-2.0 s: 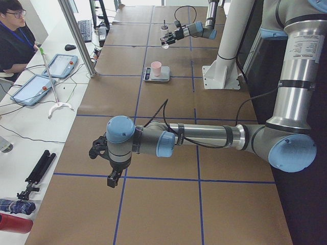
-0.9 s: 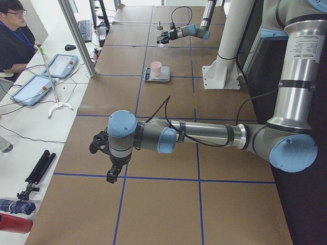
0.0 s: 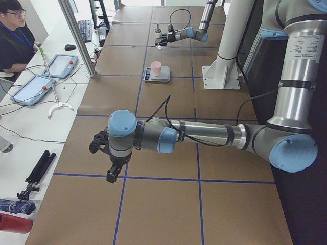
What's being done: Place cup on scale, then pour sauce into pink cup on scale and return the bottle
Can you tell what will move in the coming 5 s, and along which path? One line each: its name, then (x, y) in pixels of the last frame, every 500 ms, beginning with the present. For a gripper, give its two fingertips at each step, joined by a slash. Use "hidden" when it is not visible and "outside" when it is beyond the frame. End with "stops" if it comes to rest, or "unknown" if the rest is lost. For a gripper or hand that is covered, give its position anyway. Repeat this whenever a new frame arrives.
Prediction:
right gripper: (155, 44)/(155, 40) (155, 44)/(155, 40) (155, 45)/(155, 40) (155, 46)/(155, 41) (155, 46)/(155, 41) (155, 47)/(155, 41) (156, 47)/(156, 40) (156, 47)/(157, 39) (157, 47)/(158, 39) (163, 46)/(163, 39) (169, 45)/(169, 38)

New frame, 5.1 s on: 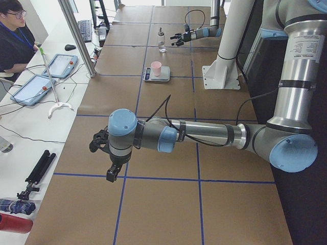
left gripper: (109, 181)/(112, 182) (109, 181)/(112, 182) (109, 181)/(112, 182) (109, 181)/(112, 182) (109, 181)/(112, 182) (109, 182)/(112, 183) (110, 183)/(113, 184) (111, 185)/(114, 186) (113, 188)/(117, 189) (116, 190)/(120, 191) (118, 189)/(122, 190)
right gripper: (171, 45)/(170, 38) (172, 38)/(171, 32) (164, 32)/(162, 27) (152, 24)/(151, 19) (141, 15)/(140, 11) (144, 10)/(143, 7) outside outside outside outside outside

